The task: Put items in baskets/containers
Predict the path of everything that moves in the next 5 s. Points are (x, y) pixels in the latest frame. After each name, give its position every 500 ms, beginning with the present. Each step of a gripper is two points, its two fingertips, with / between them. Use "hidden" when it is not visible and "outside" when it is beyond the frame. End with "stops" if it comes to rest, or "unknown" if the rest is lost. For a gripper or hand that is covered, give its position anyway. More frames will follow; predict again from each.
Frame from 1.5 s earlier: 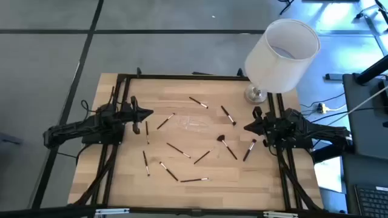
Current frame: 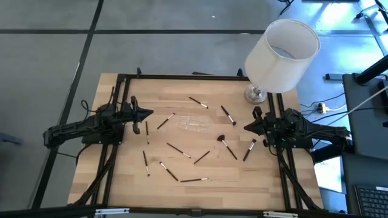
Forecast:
robot's left gripper: (154, 112)/(154, 112) (154, 112)/(154, 112) (154, 112)/(154, 112) (154, 112)/(154, 112) (154, 112)/(154, 112) (154, 111)/(154, 111) (151, 105)/(151, 106) (155, 100)/(155, 100) (166, 104)/(168, 106) (172, 108)/(174, 110) (171, 113)/(173, 114)
robot's right gripper: (244, 129)/(244, 128) (244, 129)/(244, 128) (244, 129)/(244, 128) (245, 126)/(244, 126) (243, 115)/(243, 114) (240, 118)/(240, 118) (237, 118)/(238, 117) (234, 116)/(234, 116) (234, 117)/(235, 116) (233, 120)/(235, 118) (233, 120)/(234, 119)

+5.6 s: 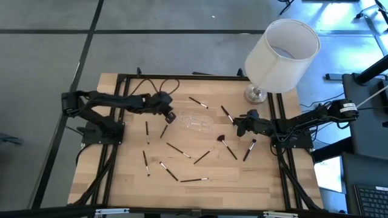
thin black makeup brush: (166, 128) (166, 128) (165, 129) (164, 130) (164, 130) (163, 126) (170, 117) (184, 109) (189, 110) (187, 116) (187, 116)
robot's left gripper: (173, 109)/(173, 109) (173, 115)/(175, 117) (172, 119)/(173, 120) (173, 115)/(174, 115) (168, 117)/(170, 120) (168, 120)/(168, 120) (181, 96)/(181, 96) (190, 100)/(190, 100) (190, 98)/(191, 100) (202, 92)/(203, 97) (212, 100)/(211, 104)

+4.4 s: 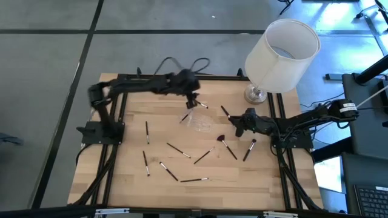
robot's left gripper: (199, 90)/(201, 96) (212, 100)/(211, 104) (211, 97)/(211, 102) (210, 104)/(210, 108) (209, 103)/(208, 107) (202, 112)/(202, 116) (212, 100)/(212, 104) (206, 102)/(207, 108) (207, 100)/(207, 105) (205, 105)/(204, 111) (203, 107)/(203, 108)
robot's right gripper: (228, 119)/(230, 117) (230, 122)/(232, 120) (231, 123)/(232, 122) (230, 124)/(232, 122) stops

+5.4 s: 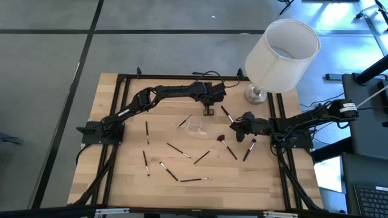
black and silver makeup brush: hidden hidden (197, 107) (184, 112) hidden hidden (185, 120) stops
robot's left gripper: (211, 100)/(211, 100) (213, 91)/(213, 91) (205, 104)/(205, 104) (192, 107)/(192, 107) (194, 109)/(194, 109) (195, 111)/(195, 112) (189, 115)/(190, 116) (187, 137)/(186, 141) (184, 158)/(183, 162) (164, 165)/(162, 169) (163, 161)/(161, 165)

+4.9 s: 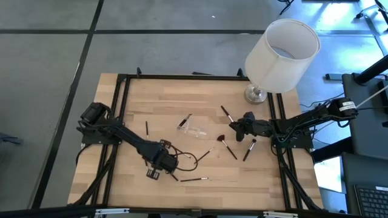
robot's left gripper: (163, 160)/(162, 164) (158, 161)/(157, 163) (160, 163)/(160, 164) (160, 163)/(160, 165) (164, 160)/(162, 166) (167, 162)/(164, 166) (171, 160)/(168, 163) (168, 164)/(168, 164) (171, 158)/(171, 158) (164, 159)/(164, 160) (160, 163)/(158, 168)

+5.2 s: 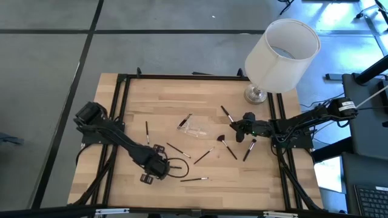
black and silver makeup brush: (169, 167) (176, 161) (183, 155) (188, 152) (191, 154) (192, 150) (193, 149) (193, 141) (192, 132) (185, 120) (184, 120)
robot's left gripper: (158, 165)/(156, 170) (162, 159)/(162, 159) (176, 142)/(176, 142) (181, 140)/(181, 140) (188, 142)/(188, 142) (188, 140)/(188, 140) (190, 141)/(190, 141) (191, 142)/(191, 143) (187, 132)/(187, 134) (173, 131)/(174, 135) (170, 129)/(172, 133)
robot's right gripper: (230, 125)/(231, 123) (229, 126)/(231, 124) (223, 128)/(223, 126) (205, 148)/(205, 144) (192, 155)/(192, 150) (192, 151)/(192, 147) (192, 146)/(192, 141) (190, 147)/(190, 145) (188, 133)/(188, 133) (184, 111)/(185, 110) (182, 112)/(184, 109)

